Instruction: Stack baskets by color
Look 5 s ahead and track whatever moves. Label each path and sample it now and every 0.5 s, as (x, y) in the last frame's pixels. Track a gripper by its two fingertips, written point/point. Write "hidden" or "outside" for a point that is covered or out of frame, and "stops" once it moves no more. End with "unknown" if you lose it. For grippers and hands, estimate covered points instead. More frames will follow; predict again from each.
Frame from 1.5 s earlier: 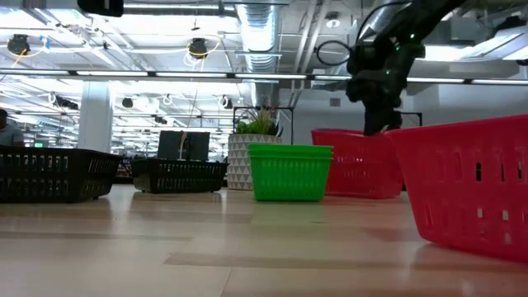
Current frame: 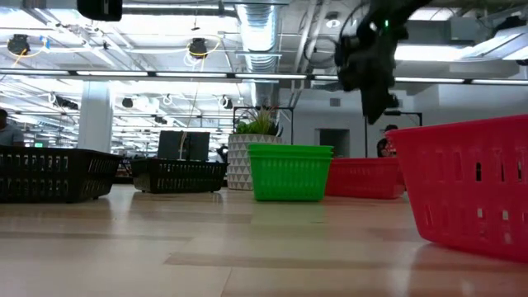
red plastic basket: (483, 186) (483, 186) (483, 186) (483, 186) (483, 186) (486, 186) (468, 168) (435, 138) (402, 109) (379, 117) (366, 140)
robot's right gripper: (364, 115)/(370, 124) (418, 33)/(426, 48) outside outside outside outside outside outside (415, 98)/(415, 99) (376, 103)/(376, 103) (361, 124)/(361, 124)

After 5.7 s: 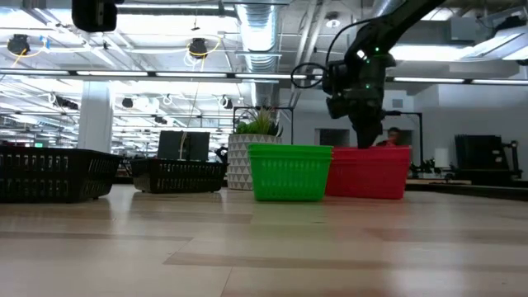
black plastic basket: (51, 174) (51, 174) (51, 174) (51, 174) (61, 174) (111, 176) (186, 177) (186, 177) (186, 177) (198, 176) (226, 176)
robot's left gripper: outside (117, 6)/outside outside (56, 87)/(51, 63) (65, 119)/(65, 118) (86, 177)/(86, 175) (284, 109)/(286, 105) outside outside outside outside
robot's right gripper: (359, 153)/(361, 155) (348, 101)/(351, 107) (357, 37)/(359, 47) (367, 3)/(367, 19) outside/(375, 6) outside outside/(415, 13) outside/(400, 24) (275, 76)/(275, 100) (259, 124)/(276, 139) (294, 181)/(313, 182)

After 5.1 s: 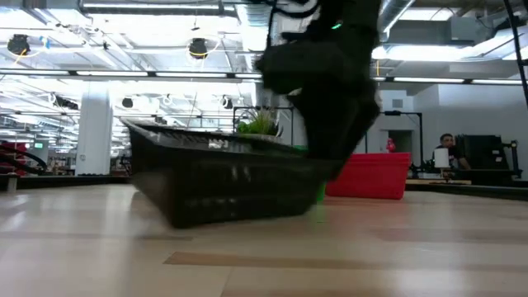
black plastic basket: (232, 176) (243, 178) (254, 180) (297, 181) (317, 181) (317, 181) (317, 181) (315, 182) (312, 182) stops
robot's right gripper: (320, 181)/(335, 179) (395, 100)/(405, 99) (286, 88)/(310, 111) (427, 134)/(429, 132) (403, 63)/(423, 73) (405, 114)/(449, 122) (376, 132)/(430, 142) (389, 154)/(448, 162) (371, 171)/(417, 172) (356, 153)/(402, 157) (387, 163)/(443, 170)

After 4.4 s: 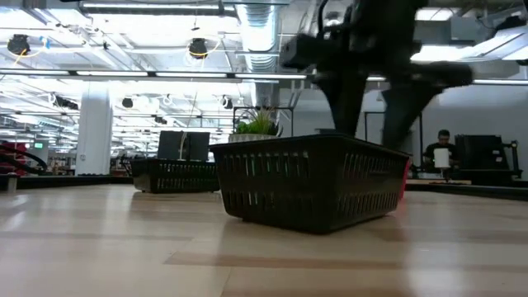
black plastic basket: (310, 182) (309, 182) (309, 181) (304, 181) (217, 60) (195, 61) (189, 91) (184, 122) (183, 134) (182, 131) (181, 142)
robot's right gripper: (351, 155)/(393, 158) (396, 164)/(451, 170) (372, 185)/(417, 189) (378, 186)/(381, 186) (289, 72)/(290, 72) (241, 77)/(242, 78) (224, 101)/(224, 101) (220, 130)/(220, 131) (218, 139)/(219, 139) (217, 138)/(219, 139) (214, 135)/(218, 138)

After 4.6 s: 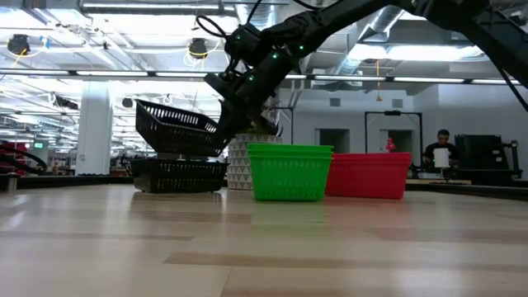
black plastic basket: (182, 130) (180, 144) (179, 158) (178, 172) stops
black plastic basket: hidden hidden hidden hidden hidden hidden hidden hidden (335, 66) (271, 88) (192, 115)
robot's right gripper: (216, 138)/(218, 138) (214, 135)/(219, 138) (211, 133)/(222, 140) (308, 73)/(317, 82) outside outside outside outside (426, 29)/(426, 29) (268, 51)/(268, 51) (208, 91)/(208, 91)

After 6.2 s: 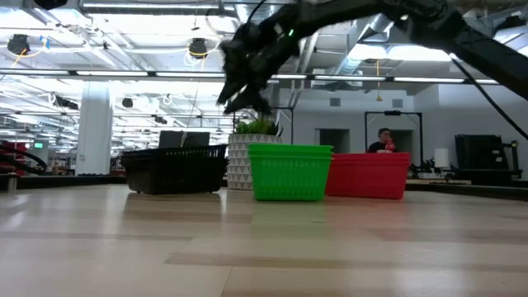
robot's left gripper: outside (121, 3)/outside (168, 52)/(179, 39) (211, 95)/(223, 88) (215, 147)/(228, 145) (222, 133)/(234, 128) outside outside outside outside (129, 40)/(114, 19)
robot's right gripper: (218, 101)/(224, 113) outside/(265, 4) outside outside outside outside outside outside outside (423, 50)/(421, 62) (418, 74)/(415, 84)

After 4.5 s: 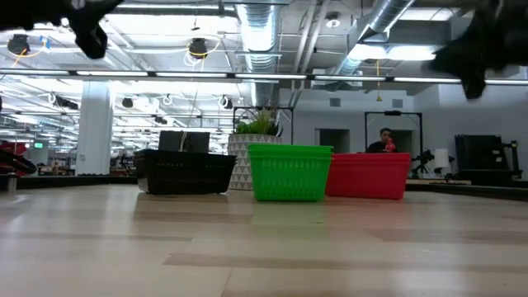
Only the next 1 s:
robot's left gripper: outside (129, 40)/(114, 19) (136, 54)/(125, 34)
robot's right gripper: (423, 50)/(421, 62) (418, 74)/(415, 84) (417, 77)/(414, 86)

